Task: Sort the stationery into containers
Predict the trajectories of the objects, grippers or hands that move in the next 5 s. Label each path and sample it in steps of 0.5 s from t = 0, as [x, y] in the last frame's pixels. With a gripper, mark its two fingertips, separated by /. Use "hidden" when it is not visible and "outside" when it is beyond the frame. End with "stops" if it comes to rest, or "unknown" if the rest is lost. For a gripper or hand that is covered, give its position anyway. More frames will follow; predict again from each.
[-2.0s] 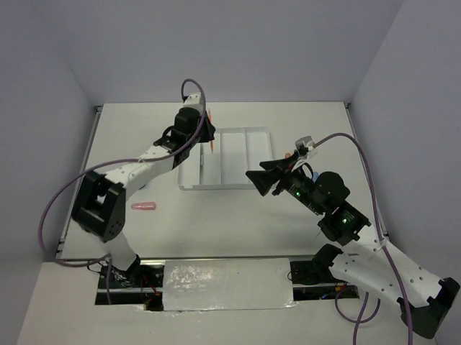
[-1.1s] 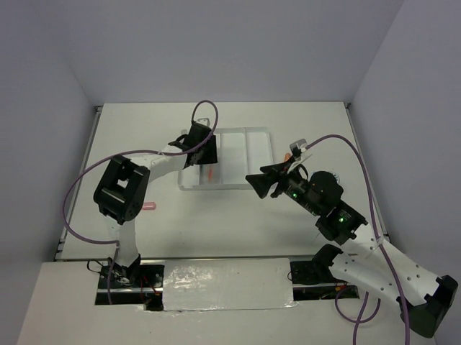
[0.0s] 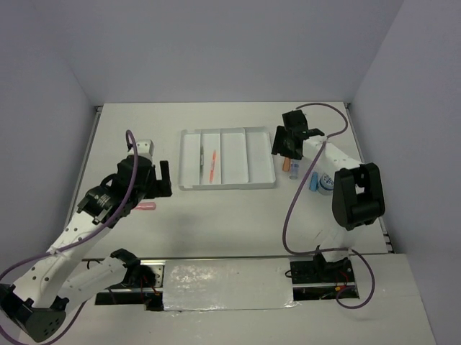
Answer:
short orange highlighter: [286, 163] [286, 163] [286, 163] [287, 163] [282, 152] [241, 157] [238, 161] stops
robot's right gripper: [275, 154]/[289, 157] [281, 155]/[291, 157] [284, 160]/[293, 162] [285, 163]/[290, 164] [283, 148]/[288, 149] [233, 156]/[238, 156] [236, 147]/[250, 147] [306, 161]/[321, 166] [306, 177]/[319, 181] [305, 183]/[318, 186] [305, 181]/[311, 183]

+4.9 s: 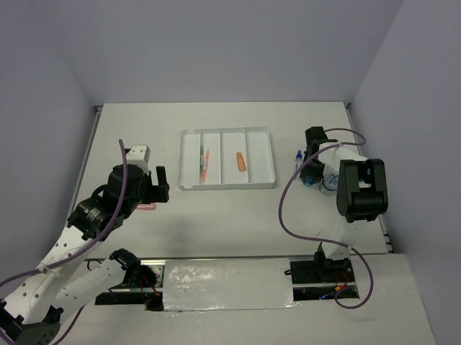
short blue highlighter: [309, 178] [313, 173] hidden [231, 153] [231, 161] stops
short pink highlighter: [143, 206] [143, 206] [143, 206] [143, 206] [143, 206] [143, 206] [143, 206] [145, 208] [149, 191] [209, 154] [232, 141]
robot's left gripper: [141, 184]/[168, 185] [141, 185]/[168, 185] [133, 186]/[160, 182] [134, 189]/[154, 173] [139, 199]/[152, 179] [142, 204]/[152, 183] [140, 214]/[149, 196] [145, 210]/[147, 206] [147, 198]/[150, 193] [219, 146]/[224, 145] [235, 146]/[240, 146]
robot's right gripper: [306, 182]/[312, 183] [307, 176]/[313, 177] [248, 141]/[254, 141] [231, 159]/[236, 157] [227, 161]/[239, 158] [235, 154]/[248, 151] [237, 158]/[251, 155] [237, 160]/[251, 156] [242, 161]/[255, 157] [268, 150]/[283, 149] [272, 157]/[286, 156]

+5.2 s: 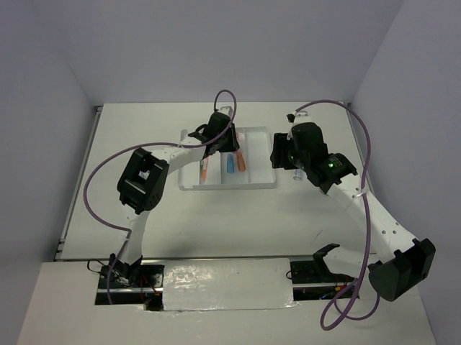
blue jar with patterned lid: hidden hidden [135, 178] [135, 178] [135, 178] [136, 178] [136, 177] [150, 165] [176, 143] [186, 136] [188, 138]
robot's left gripper: [232, 147]/[237, 146] [224, 149]/[239, 147] [153, 135]/[174, 124] [125, 183]/[143, 168] [121, 183]/[137, 167] [124, 180]/[140, 164] [127, 180]/[140, 167] [130, 176]/[144, 164] [166, 142]/[183, 135] [176, 132]/[192, 128] [178, 135]/[194, 131]
robot's right gripper: [271, 157]/[286, 156] [271, 157]/[286, 156] [254, 164]/[276, 160] [250, 170]/[272, 165] stops

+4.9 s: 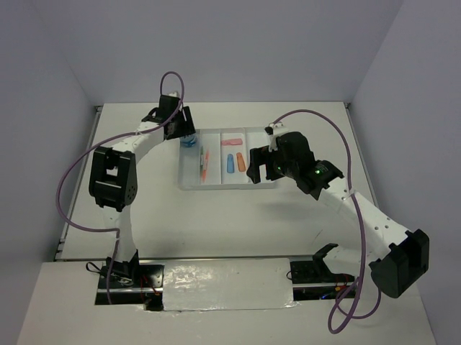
pale blue jar with patterned lid: hidden hidden [331, 183] [331, 183] [331, 183] [329, 182] [307, 172] [232, 149] [199, 152] [189, 155] [188, 161]
robot's left gripper: [178, 135]/[194, 131] [177, 135]/[196, 130] [164, 140]/[185, 132] [146, 172]/[171, 167] [142, 186]/[168, 185] [144, 187]/[170, 186] [139, 186]/[165, 184] [123, 185]/[150, 179] stops
robot's right gripper: [248, 172]/[269, 166] [248, 173]/[269, 166] [281, 156]/[304, 158] [323, 168]/[344, 181] [325, 173]/[344, 187] [327, 174]/[340, 184] [311, 160]/[327, 168] [230, 140]/[248, 139] [191, 150]/[207, 146] [181, 151]/[196, 148] [174, 154]/[195, 148]

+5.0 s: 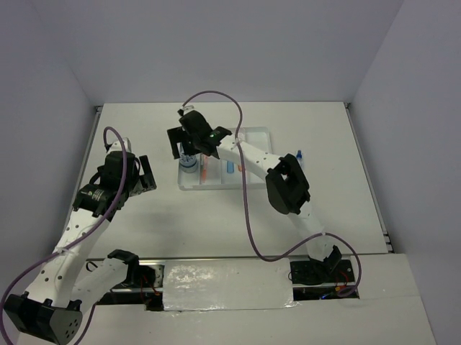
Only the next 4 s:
clear bottle with blue cap: [297, 165] hidden [297, 165] [298, 166] [291, 163] [272, 154] [258, 151] [258, 156] [258, 156]
robot's left gripper: [124, 186]/[150, 179] [123, 186]/[150, 179] [124, 185]/[150, 179] [124, 185]/[151, 179] [125, 185]/[151, 178] [126, 185]/[152, 179] [126, 185]/[152, 178] [117, 185]/[143, 177] [100, 189]/[126, 177]
robot's right gripper: [174, 154]/[195, 148] [232, 125]/[256, 125] [296, 152]/[311, 156] [296, 164]/[302, 165] [297, 169]/[301, 170] [263, 143]/[270, 142] [253, 154]/[265, 153] [262, 141]/[286, 141] [311, 161]/[338, 165]

